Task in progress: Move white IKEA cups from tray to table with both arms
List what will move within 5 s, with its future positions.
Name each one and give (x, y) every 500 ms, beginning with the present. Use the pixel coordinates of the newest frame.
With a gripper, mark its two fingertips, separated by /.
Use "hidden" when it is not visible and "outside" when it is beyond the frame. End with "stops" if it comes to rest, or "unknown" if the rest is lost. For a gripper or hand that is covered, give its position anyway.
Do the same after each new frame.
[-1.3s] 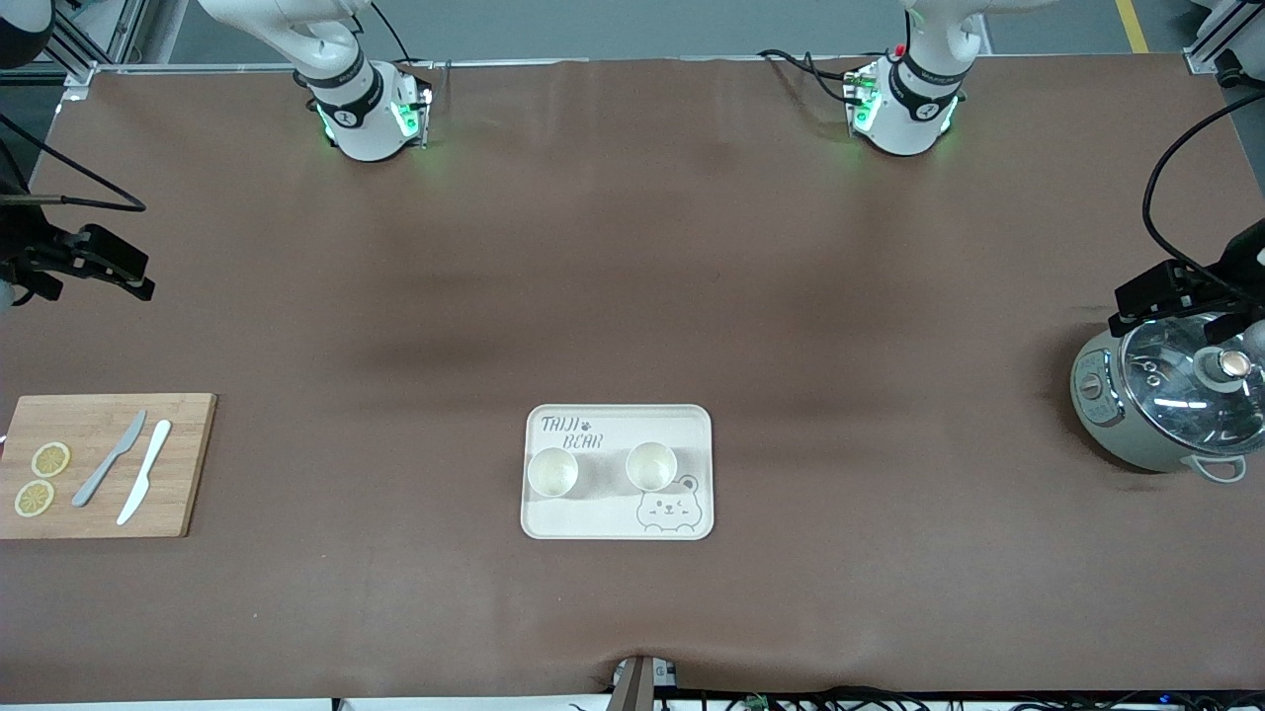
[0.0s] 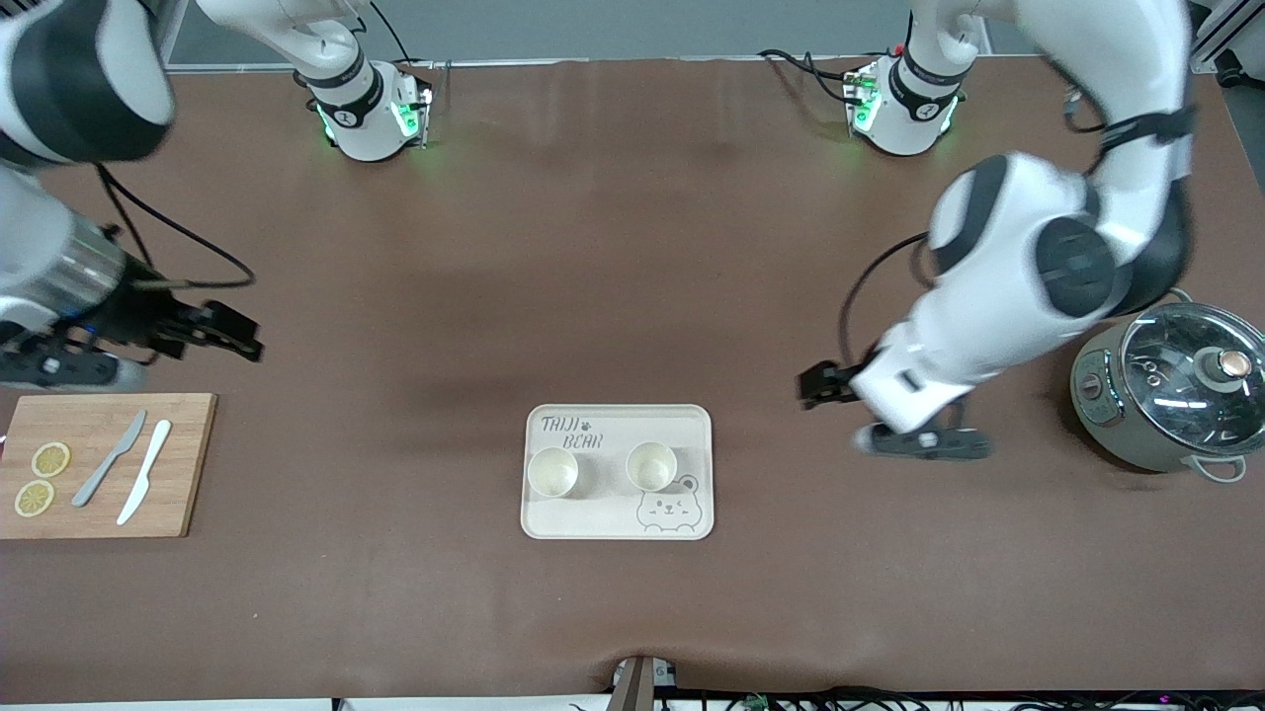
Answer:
white cup: (553, 472) (553, 472) (553, 472) (553, 472) (553, 472) (550, 475) (533, 484) (442, 513) (384, 513) (326, 513) (277, 512)
white cup: (650, 466) (650, 466) (650, 466) (650, 466) (650, 466) (650, 467) (651, 470) (662, 472) (736, 425) (809, 379) (872, 339)
robot's left gripper: (806, 404)/(873, 409) (691, 449)/(753, 454) (672, 472)/(731, 477) (656, 473)/(714, 479) (647, 477)/(703, 482) (643, 483)/(696, 485) (661, 486)/(673, 486) (677, 486)/(679, 486) (773, 424)/(775, 424) (868, 351)/(871, 351) (892, 347)/(894, 348)
robot's right gripper: (189, 353)/(260, 354) (339, 407)/(401, 417) (437, 458)/(494, 469) (497, 460)/(551, 470) (506, 465)/(553, 474) (534, 469)/(541, 470) (515, 481)/(517, 481) (410, 517)/(412, 517) (293, 537)/(295, 537) (241, 533)/(243, 532) (251, 518)/(253, 518)

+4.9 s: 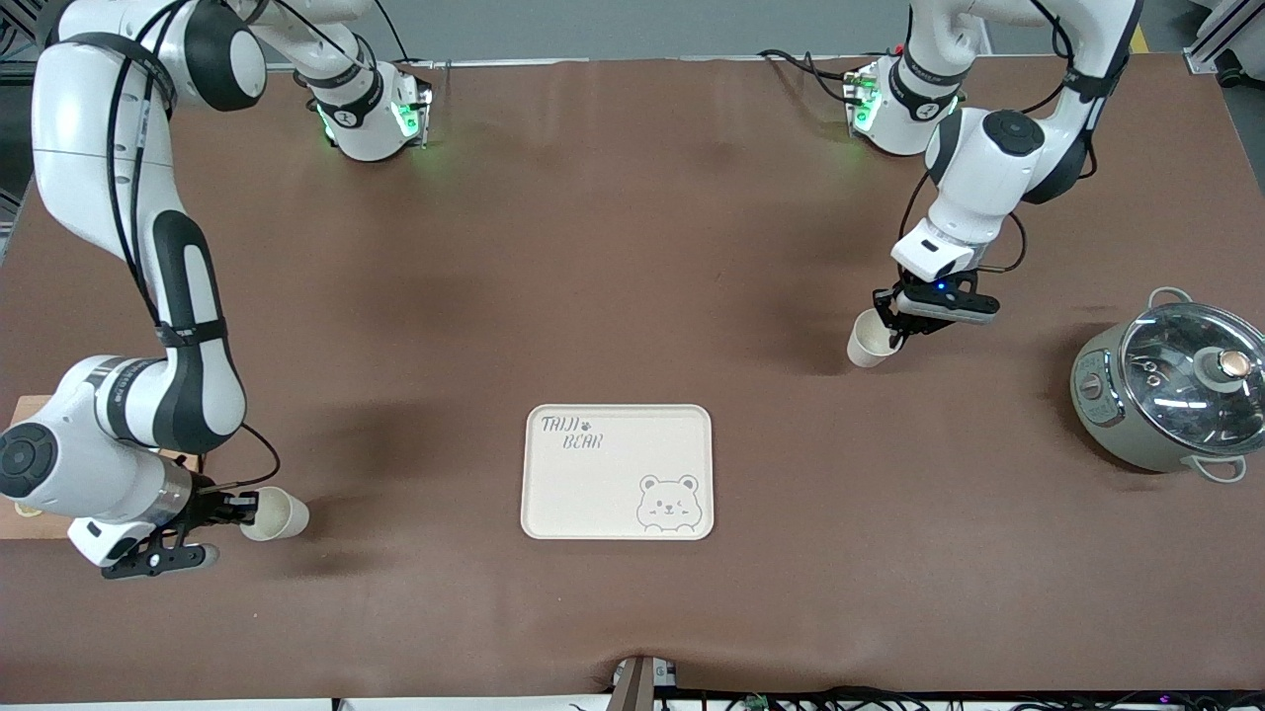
robot's left gripper: (892, 346)/(895, 347) (883, 359)/(885, 360) (867, 360)/(903, 366) (896, 336)/(960, 346) (917, 418)/(986, 422) (876, 454)/(940, 449) (796, 404)/(860, 387) (942, 286)/(1025, 278) (1101, 226)/(1195, 233) (1098, 236)/(1188, 246) (1077, 289)/(1164, 299)
robot's right gripper: (248, 520)/(249, 520) (261, 511)/(264, 510) (234, 518)/(277, 511) (170, 507)/(234, 498) (99, 440)/(169, 440) (36, 342)/(113, 346) (24, 310)/(101, 314) (42, 299)/(118, 304) (51, 297)/(132, 301) stops

